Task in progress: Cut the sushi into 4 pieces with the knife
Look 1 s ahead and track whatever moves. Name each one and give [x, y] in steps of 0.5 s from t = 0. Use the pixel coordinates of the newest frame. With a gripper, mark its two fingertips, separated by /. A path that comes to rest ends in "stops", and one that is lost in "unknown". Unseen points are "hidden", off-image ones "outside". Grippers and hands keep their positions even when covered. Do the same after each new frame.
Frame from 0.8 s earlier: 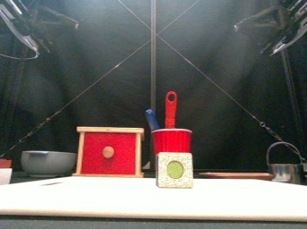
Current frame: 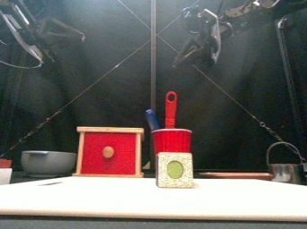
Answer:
left gripper: [83, 39]/[54, 62] [83, 44]/[52, 65] [82, 47]/[51, 68]
right gripper: [175, 66]/[178, 67] [160, 78]/[164, 90] [165, 108]/[170, 106]

